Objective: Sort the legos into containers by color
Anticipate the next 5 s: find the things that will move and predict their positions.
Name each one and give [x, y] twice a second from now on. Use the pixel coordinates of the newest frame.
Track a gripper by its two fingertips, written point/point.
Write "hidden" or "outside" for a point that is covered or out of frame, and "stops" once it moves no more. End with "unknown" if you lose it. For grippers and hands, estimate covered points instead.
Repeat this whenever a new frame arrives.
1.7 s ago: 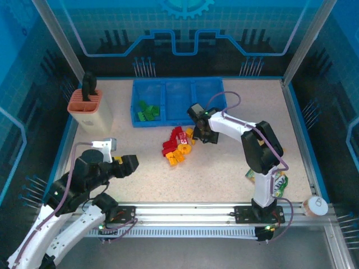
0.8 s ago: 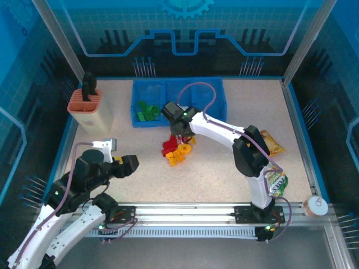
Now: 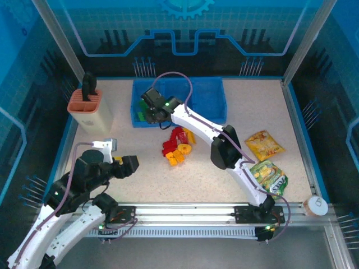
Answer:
robot's left gripper: [123, 158]/[137, 158] [124, 158]/[138, 158] [124, 158]/[137, 158] [125, 158]/[139, 158] [150, 163]/[164, 164] [165, 167]/[178, 168] [166, 165]/[176, 165] [169, 163]/[174, 163] [171, 144]/[176, 144] [172, 113]/[176, 112] [168, 107]/[183, 105]
robot's right gripper: [150, 119]/[156, 118] [143, 112]/[148, 112] [141, 116]/[151, 115] [144, 112]/[156, 110] [188, 119]/[203, 119] [212, 142]/[226, 145] [216, 145]/[229, 148] [216, 146]/[230, 149] [216, 148]/[230, 151] [218, 149]/[231, 153] [218, 151]/[231, 155]

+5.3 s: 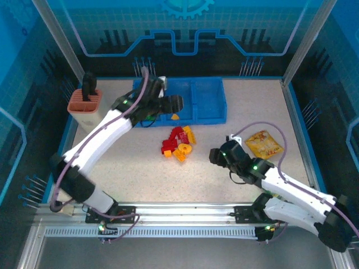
red printed lego brick: [183, 138] hidden hidden [183, 138] [192, 127] [207, 109] [207, 109] [205, 106] [203, 103] stops
robot's left gripper: [163, 105]/[179, 104] [148, 148]/[163, 148] [135, 160]/[149, 159] [133, 162]/[148, 160] [134, 162]/[149, 161] [136, 164]/[150, 163] [142, 167]/[156, 166] [157, 159]/[170, 159] [163, 156]/[173, 156] [164, 153]/[170, 152] [165, 120]/[171, 120]
robot's right gripper: [214, 152]/[227, 154] [181, 134]/[193, 130] [177, 139]/[188, 135] [178, 138]/[184, 136] [181, 130]/[186, 128] [210, 101]/[217, 101] [203, 102]/[219, 103] [209, 116]/[224, 116] [217, 141]/[232, 142] [221, 147]/[235, 149] [217, 150]/[231, 153]

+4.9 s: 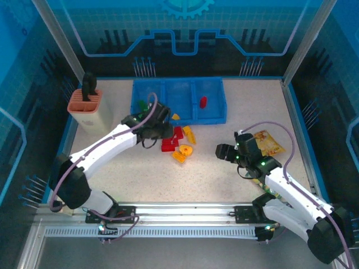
robot's left gripper: [163, 132]/[169, 132] [170, 106]/[175, 105] [166, 104]/[180, 103] [148, 122]/[164, 122] [127, 151]/[142, 150] [124, 157]/[138, 155] [124, 158]/[138, 156] [126, 158]/[139, 157] stops
robot's right gripper: [219, 149]/[233, 152] [210, 163]/[225, 163] [208, 166]/[223, 165] [176, 152]/[190, 141] [161, 156]/[172, 143] [164, 157]/[174, 145] [163, 159]/[172, 147] [161, 158]/[171, 146] [165, 157]/[169, 152] [175, 122]/[180, 118] [207, 116]/[212, 114]

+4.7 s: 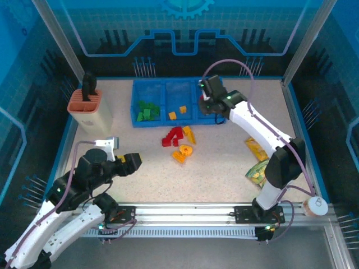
yellow curved lego brick: [172, 115] [172, 115] [172, 115] [172, 115] [172, 115] [172, 115] [172, 115] hidden hidden hidden [175, 104]
yellow rectangular lego brick: [179, 157] [179, 157] [179, 157] [179, 157] [179, 157] [179, 157] [179, 157] hidden hidden hidden [185, 116]
red rectangular lego brick: hidden hidden [201, 113] hidden [211, 112] stops
robot's left gripper: [127, 157]/[140, 156] [127, 158]/[141, 157] [132, 161]/[145, 160] [152, 165]/[166, 165] [169, 158]/[183, 160] [171, 156]/[184, 161] [174, 156]/[179, 158] [174, 125]/[179, 125] [174, 104]/[178, 104] [165, 101]/[179, 101] [156, 133]/[170, 135]
robot's right gripper: [203, 107]/[209, 105] [205, 114]/[210, 113] [201, 116]/[215, 113] [204, 116]/[221, 114] [209, 150]/[224, 149] [212, 151]/[227, 150] [213, 152]/[228, 152] [214, 155]/[228, 155] [210, 166]/[224, 164] [207, 167]/[222, 164] [187, 156]/[204, 150]

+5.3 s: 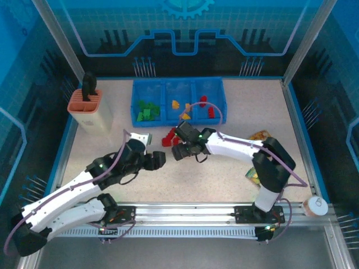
round yellow lego piece: hidden hidden hidden [176, 99] hidden [175, 114] stops
red square lego brick: [166, 142] [166, 142] [166, 142] [166, 142] [166, 142] [166, 142] hidden hidden hidden hidden [186, 99]
robot's left gripper: [150, 154]/[164, 155] [143, 167]/[155, 166] [143, 167]/[155, 167] [144, 170]/[157, 170] [142, 172]/[155, 172] [143, 170]/[157, 171] [155, 157]/[170, 157] [161, 146]/[173, 145] [160, 143]/[169, 143] [162, 143]/[168, 143] [173, 112]/[181, 112]
robot's right gripper: [178, 154]/[194, 147] [181, 159]/[194, 152] [183, 154]/[190, 151] [174, 111]/[182, 108] [174, 114]/[184, 111] [164, 106]/[180, 99] [191, 135]/[209, 130] [204, 157]/[220, 154] [211, 158]/[227, 157] [213, 159]/[229, 158] [215, 162]/[230, 162]

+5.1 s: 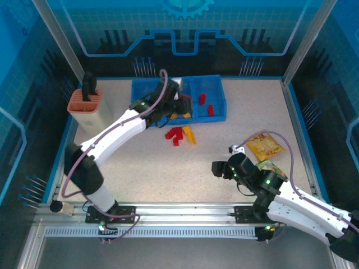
long yellow lego piece: [191, 138] [191, 138] [191, 138] [191, 138] [191, 138] hidden [191, 138] hidden hidden hidden [172, 112]
red square lego brick: [186, 99] hidden hidden [204, 92] [204, 92] [204, 92] [204, 92] hidden hidden hidden [204, 92]
robot's left gripper: [181, 104]/[188, 104] [203, 103]/[210, 104] [198, 101]/[212, 103] [189, 97]/[205, 101] [159, 141]/[174, 143] [154, 175]/[168, 178] [151, 173]/[165, 175] stops
robot's right gripper: [215, 164]/[231, 164] [221, 169]/[236, 169] [219, 170]/[234, 170] [215, 170]/[231, 170] [196, 158]/[211, 155] [187, 142]/[198, 140] [189, 141]/[195, 140] [184, 131]/[188, 129] [176, 111]/[180, 110] [172, 109]/[184, 106] [178, 121]/[189, 117]

